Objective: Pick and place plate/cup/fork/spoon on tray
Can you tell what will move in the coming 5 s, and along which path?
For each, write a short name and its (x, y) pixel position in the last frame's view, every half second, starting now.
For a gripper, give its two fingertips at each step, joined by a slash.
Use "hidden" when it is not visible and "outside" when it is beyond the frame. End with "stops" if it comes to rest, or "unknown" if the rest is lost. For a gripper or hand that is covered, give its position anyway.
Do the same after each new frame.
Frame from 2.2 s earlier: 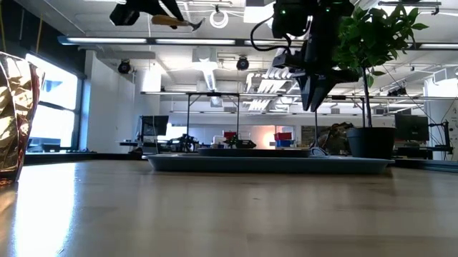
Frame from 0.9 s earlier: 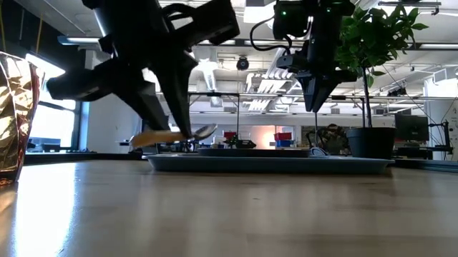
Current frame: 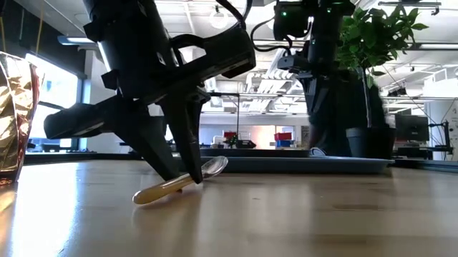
spoon with wooden handle: (181, 181) (185, 186) (191, 186) (197, 186) stops
robot's left gripper: (180, 189)/(191, 185) (185, 187)/(209, 179) (194, 159)/(218, 148) (201, 79)/(217, 66) (193, 21)/(198, 10) (172, 8)/outside (160, 3)/outside (159, 4)/outside (158, 5)/outside (150, 20)/(151, 15) (150, 20)/(151, 15)
robot's right gripper: (310, 112)/(314, 113) (309, 112)/(314, 113) (310, 112)/(314, 113) (315, 111)/(319, 112) (316, 98)/(321, 101) (289, 71)/(298, 76) outside/(223, 11) outside outside (197, 54)/(218, 64) (193, 112)/(217, 120)

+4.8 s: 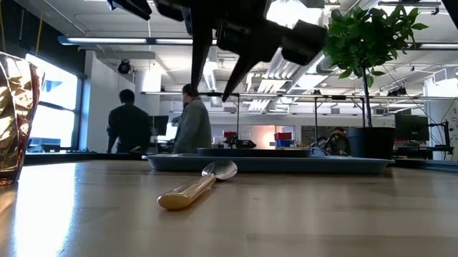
spoon with wooden handle: (197, 186) (197, 186) (198, 186) (200, 186) (203, 186) (203, 186) (210, 164) (217, 142) (228, 112) (245, 77) (255, 89)
robot's right gripper: (196, 88)/(219, 97) (194, 136)/(218, 144) (187, 170)/(213, 177) (187, 162)/(213, 169) (201, 166)/(226, 172) (204, 188)/(230, 192) (225, 191)/(225, 191) (218, 171)/(219, 171) (224, 107)/(224, 107) (242, 76)/(242, 76) (241, 85)/(241, 85)

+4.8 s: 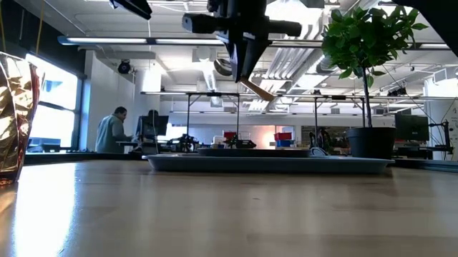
spoon with wooden handle: (244, 80) (270, 102) (329, 117) (346, 144) (345, 153) (344, 157) (343, 160) stops
robot's left gripper: (151, 19)/(151, 15) (149, 21)/(151, 19) (151, 21)/(154, 20) (147, 28)/(151, 27) (147, 30)/(151, 30) (150, 39)/(154, 39) stops
robot's right gripper: (240, 80)/(240, 80) (265, 101)/(265, 101) (325, 117)/(325, 117) (340, 144)/(340, 144) (338, 157)/(338, 157) (340, 165)/(340, 165) (342, 168)/(342, 168) (339, 169)/(345, 169) (338, 168)/(346, 167) (338, 167)/(346, 167) (336, 155)/(344, 155)

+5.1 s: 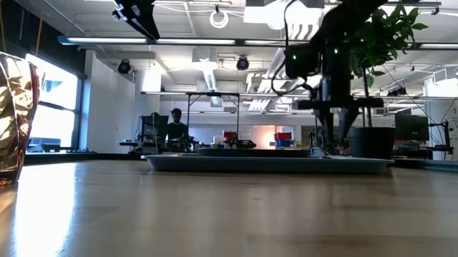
amber faceted cup: (10, 118) (10, 118) (10, 118) (10, 118) (10, 118) (10, 118) (26, 112) (50, 103) (89, 95) (167, 91) (195, 77)
robot's left gripper: (155, 40)/(159, 39) (138, 50)/(140, 48) (109, 47)/(108, 40) (86, 38)/(79, 28) (52, 47)/(40, 33) (33, 68)/(19, 57) (26, 102)/(11, 98) (23, 102)/(22, 101) (100, 78)/(100, 78) (158, 78)/(158, 78) (188, 69)/(188, 69)
robot's right gripper: (331, 146)/(339, 145) (300, 111)/(308, 112) (290, 88)/(298, 91) (291, 90)/(299, 92) (294, 91)/(301, 92) (295, 90)/(301, 92) (295, 91)/(301, 92) (295, 91)/(301, 92) (295, 93)/(300, 94) (295, 95)/(300, 96) (295, 99)/(301, 99)

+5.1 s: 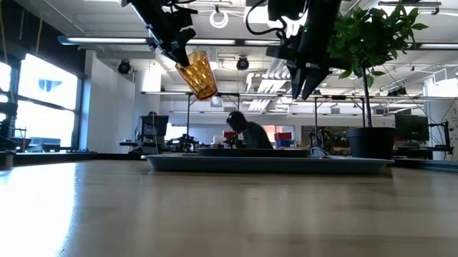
amber faceted cup: (198, 75) (195, 69) (200, 85) (197, 117) (195, 125) (193, 132) (193, 137) stops
robot's left gripper: (188, 68)/(188, 68) (186, 63)/(186, 63) (190, 78)/(190, 78) (189, 108)/(189, 108) (188, 123)/(188, 123) (185, 132)/(185, 132) (185, 133)/(186, 132) (186, 128)/(189, 127) (186, 98)/(190, 96) (195, 55)/(197, 49) (175, 35)/(174, 24)
robot's right gripper: (295, 99)/(302, 100) (292, 100)/(299, 101) (292, 101)/(299, 102) (292, 101)/(299, 102) (292, 101)/(299, 102) (292, 101)/(299, 102) (292, 101)/(299, 102) (292, 101)/(299, 102) (292, 101)/(299, 102) (289, 98)/(296, 99) (277, 88)/(283, 91)

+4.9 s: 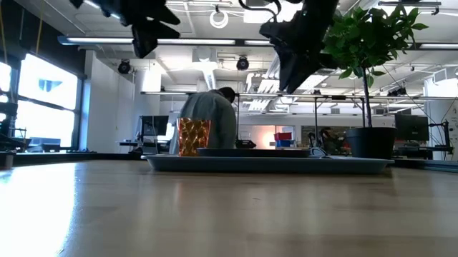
robot's left gripper: (182, 36)/(182, 26) (142, 25)/(137, 13) (114, 39)/(106, 27) (105, 61)/(96, 51) stops
robot's right gripper: (283, 91)/(289, 93) (235, 47)/(240, 55) outside outside outside (318, 6)/(318, 13) (347, 35)/(345, 42) (349, 59)/(347, 65) (350, 71)/(348, 76) (350, 77)/(348, 82) (350, 77)/(348, 82)

